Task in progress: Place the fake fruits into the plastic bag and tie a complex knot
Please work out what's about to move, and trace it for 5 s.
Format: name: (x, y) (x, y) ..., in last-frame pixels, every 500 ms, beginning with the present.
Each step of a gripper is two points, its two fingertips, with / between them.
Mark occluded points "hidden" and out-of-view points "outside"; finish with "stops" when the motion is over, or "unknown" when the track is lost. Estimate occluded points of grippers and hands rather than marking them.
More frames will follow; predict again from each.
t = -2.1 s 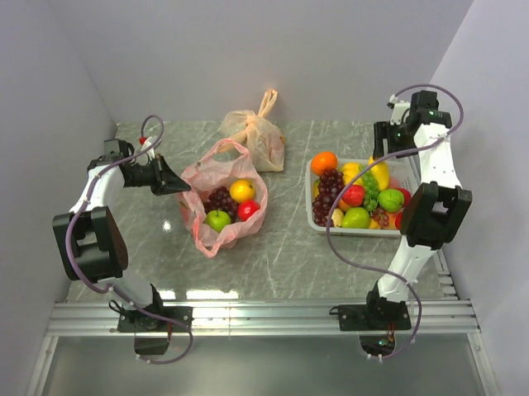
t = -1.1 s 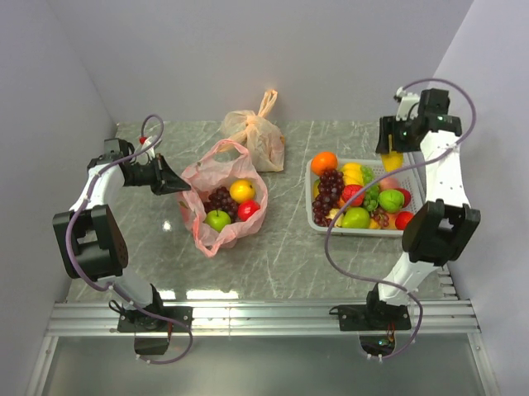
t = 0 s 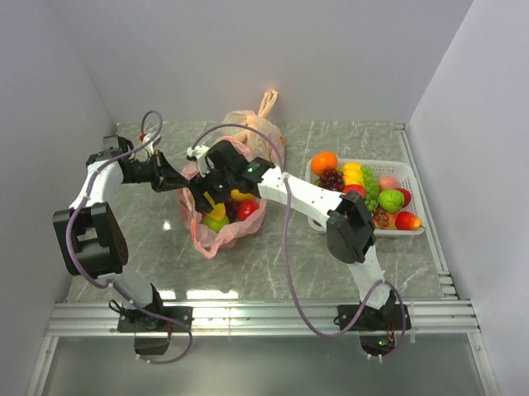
yellow mango: (214, 207) (226, 202) stops
white fruit basket: (365, 197) (365, 197) (365, 197) (378, 196) (391, 197) stops
robot's left gripper: (191, 184)/(191, 184) (187, 182)/(187, 182) (184, 180)/(184, 180) (182, 180)/(182, 180) (168, 163)/(181, 163) (173, 167)/(187, 186) (181, 197)/(191, 219) (186, 201)/(194, 224) (192, 203)/(198, 228) (200, 224)/(198, 256) (207, 247)/(201, 268)
robot's right gripper: (197, 209)/(211, 194) (209, 197)/(229, 179) (275, 199)/(288, 192) (297, 204)/(310, 198) (286, 189)/(305, 178) (243, 130)/(261, 121) (217, 145)/(232, 135) (225, 144)/(238, 135) (234, 145)/(237, 143) (237, 136)/(237, 136) (236, 137)/(236, 137)

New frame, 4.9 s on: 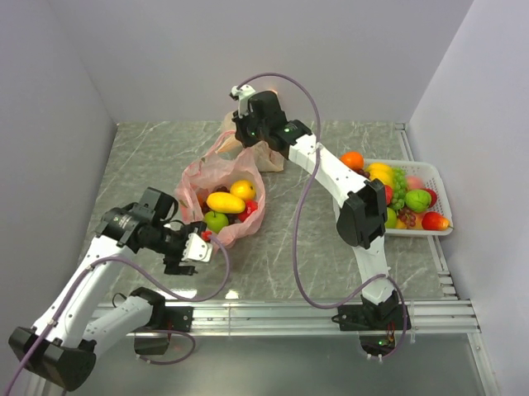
pink plastic bag: (222, 196) (238, 181) (258, 196) (247, 225) (247, 228) (247, 228) (247, 228) (247, 228) (248, 228) (247, 226) (238, 208)
robot's left gripper: (205, 244)/(198, 271) (211, 224)/(211, 224) (178, 165)/(178, 165) (184, 175)/(185, 175) (191, 174)/(208, 189) (186, 176)/(203, 188) (192, 185)/(198, 190) (175, 161)/(193, 175) (188, 174)/(205, 198) (192, 182)/(192, 182) (156, 156)/(156, 156)
robot's right gripper: (236, 137)/(236, 137) (267, 120)/(267, 120) (323, 100)/(323, 100) (314, 154)/(314, 154) (314, 161)/(314, 161) (313, 162)/(313, 162) (313, 162)/(313, 162) (314, 165)/(314, 165) (314, 165)/(314, 165) (315, 164)/(315, 164) (329, 171)/(329, 171)

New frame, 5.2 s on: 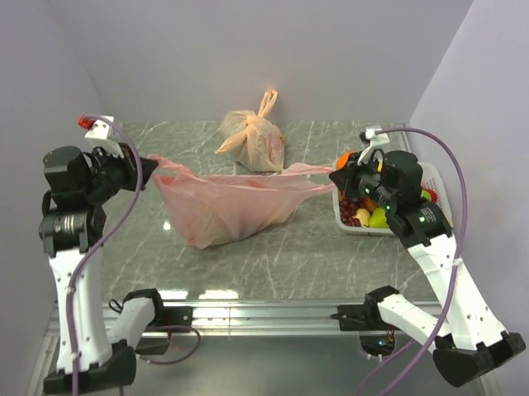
pink plastic bag: (234, 200) (233, 203) (234, 207) (235, 208) (241, 215) (243, 230) (239, 232) (237, 231) (236, 229) (239, 226) (240, 227)
robot's left gripper: (155, 160)/(155, 160) (148, 163)/(155, 162) (201, 152)/(214, 183) (238, 177)/(243, 210) (249, 198)/(249, 215) (236, 221)/(236, 221) (235, 221)/(235, 221) (234, 222)/(234, 222) (238, 220)/(238, 220) (240, 211)/(240, 211) (239, 213)/(239, 213)
robot's right gripper: (331, 174)/(331, 174) (321, 180)/(321, 180) (315, 179)/(315, 179) (319, 175)/(319, 175) (322, 175)/(322, 175) (313, 193)/(335, 179) (323, 228)/(336, 192) (305, 225)/(310, 190) (275, 210)/(277, 188) (287, 190)/(287, 190) (292, 216)/(302, 188)

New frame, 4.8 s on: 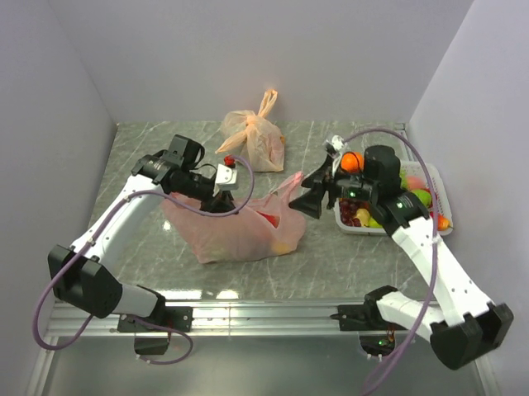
pink plastic bag: (239, 226) (242, 228) (245, 230) (248, 233) stops
robot's left gripper: (239, 212)/(239, 212) (239, 213)/(239, 213) (241, 217)/(241, 217) (244, 232)/(244, 232) (244, 234)/(244, 237) (246, 222)/(245, 239) (248, 234)/(248, 234) (247, 237)/(247, 237) (248, 239)/(248, 240) (245, 241)/(245, 241) (241, 239)/(241, 239)
robot's right gripper: (289, 203)/(300, 184) (285, 220)/(295, 191) (281, 188)/(281, 188) (285, 192)/(285, 192) (284, 195)/(284, 195) (282, 193)/(282, 193) (277, 192)/(277, 192) (283, 188)/(290, 184) (271, 219)/(277, 211) (263, 200)/(263, 200) (261, 193)/(272, 191)

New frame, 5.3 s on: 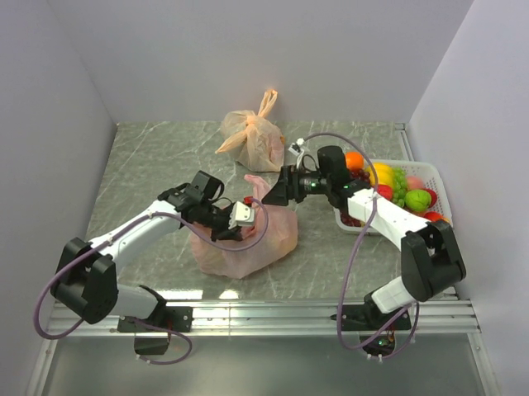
robot's left gripper: (242, 238)/(242, 239) (245, 237)/(245, 240) (191, 175)/(208, 202) (169, 207)/(185, 225) (208, 221)/(213, 242) (231, 205)/(237, 222) (235, 207)/(241, 219) (235, 221)/(235, 221) (229, 220)/(234, 233) (206, 210)/(211, 233) (217, 197)/(217, 225)
robot's right gripper: (262, 201)/(273, 197) (252, 208)/(252, 208) (258, 209)/(258, 209) (254, 211)/(254, 211) (246, 219)/(246, 219) (243, 222)/(243, 222) (241, 225)/(241, 225) (248, 222)/(248, 222) (245, 227)/(245, 227) (244, 226)/(244, 226) (240, 220)/(240, 220)

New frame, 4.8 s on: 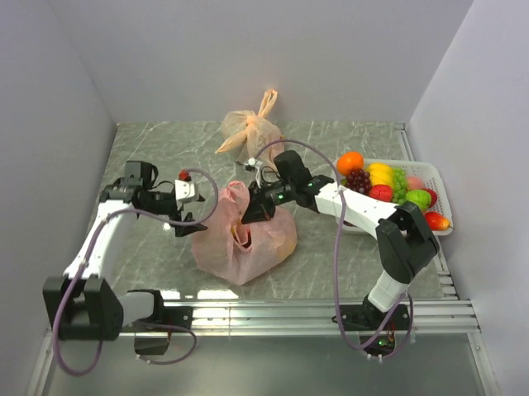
robot's left gripper: (204, 201)/(207, 227) (234, 200)/(234, 228) (233, 223)/(233, 223) (224, 233)/(224, 233) (222, 221)/(222, 221) (225, 221)/(225, 221) (234, 218)/(234, 218) (248, 213)/(248, 213) (246, 216)/(246, 216) (250, 216)/(250, 216) (246, 217)/(247, 227)
robot's right gripper: (242, 222)/(242, 222) (237, 223)/(237, 223) (244, 226)/(244, 226) (259, 231)/(259, 231) (260, 235)/(263, 225) (273, 217)/(280, 202) (262, 213)/(262, 213) (256, 214)/(256, 214) (256, 212)/(256, 212) (252, 221)/(255, 212) (251, 217)/(251, 217)

